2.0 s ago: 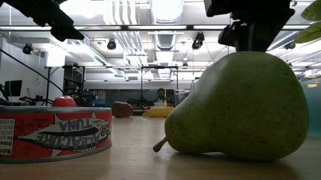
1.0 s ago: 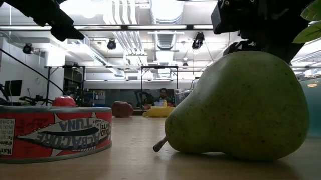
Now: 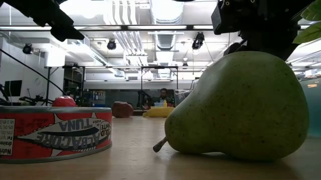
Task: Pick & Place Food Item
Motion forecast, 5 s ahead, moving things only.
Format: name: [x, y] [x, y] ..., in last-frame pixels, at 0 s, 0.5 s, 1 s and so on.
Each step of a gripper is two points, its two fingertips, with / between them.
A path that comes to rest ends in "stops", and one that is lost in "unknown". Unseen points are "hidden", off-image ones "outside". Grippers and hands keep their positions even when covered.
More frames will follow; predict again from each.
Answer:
orange toy carrot bunch: hidden hidden [230, 36] [252, 21] [284, 7] [308, 28] [320, 56] hidden hidden hidden hidden
robot's right gripper: [260, 92]/[259, 92] [253, 77]/[253, 77] [230, 38]/[230, 38] [247, 1]/[247, 1] outside outside outside outside outside outside outside

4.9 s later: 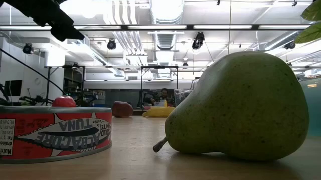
robot's right gripper: outside outside outside outside/[283, 15] outside outside/[225, 9] outside outside outside outside/[167, 18] [179, 39]/[171, 58]

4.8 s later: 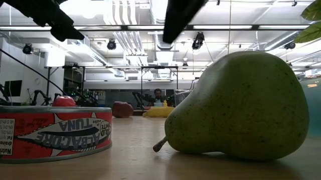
green pear: [238, 107] [238, 107] [240, 107] [239, 107] [242, 107] [250, 107] [261, 106] [258, 105] [255, 105] [258, 105] [261, 106]
robot's right gripper: [177, 14]/[170, 43] [194, 72]/[178, 83] [215, 128]/[190, 121] [205, 132]/[188, 125] [211, 135]/[192, 128] [214, 135]/[194, 129] [207, 133]/[196, 130] [203, 107]/[190, 109] [240, 22]/[207, 44] [252, 48]/[221, 59] [245, 43]/[221, 55]

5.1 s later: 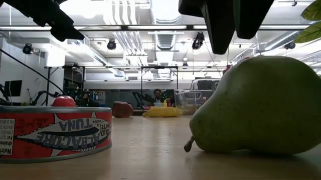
green pear: [262, 106] [263, 106] [265, 106] [269, 106] [273, 106] [271, 106] [241, 94] [196, 37] [228, 0] [156, 52] [84, 105]
robot's right gripper: [245, 40]/[222, 54] [261, 29]/[224, 59] [290, 26]/[238, 62] [313, 73]/[248, 89] [313, 83]/[248, 94] [293, 82]/[239, 91] [259, 83]/[221, 90] [204, 14]/[194, 36] outside outside outside

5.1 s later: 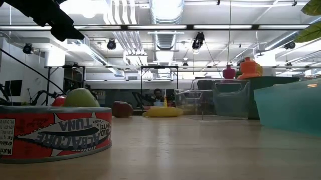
green pear: [81, 105] [65, 106] [54, 105] [71, 105] [60, 105] [64, 106] stops
robot's left gripper: [85, 39]/[74, 26] [85, 39]/[74, 26] [85, 39]/[74, 26] [85, 39]/[74, 26] [85, 39]/[74, 26] [85, 39]/[74, 26] [87, 36]/[84, 14] [78, 50]/[87, 23] [46, 57]/[69, 40] [38, 73]/[66, 66] [35, 101]/[66, 94]
robot's right gripper: outside outside outside/[161, 5] outside outside outside outside stops

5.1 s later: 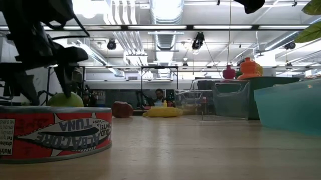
green pear: [65, 107] [65, 107] [67, 107] [75, 107] [82, 107] [87, 107] [95, 107] [115, 107] [136, 107] [180, 109] [210, 107]
robot's left gripper: [41, 104]/[70, 97] [43, 110]/[71, 105] [41, 120]/[71, 117] [50, 112]/[74, 110] [68, 101]/[88, 99] [78, 78]/[96, 78] [80, 99]/[100, 97] [99, 103]/[118, 96] [127, 105]/[145, 93] [169, 104]/[191, 90] [196, 102]/[223, 86]

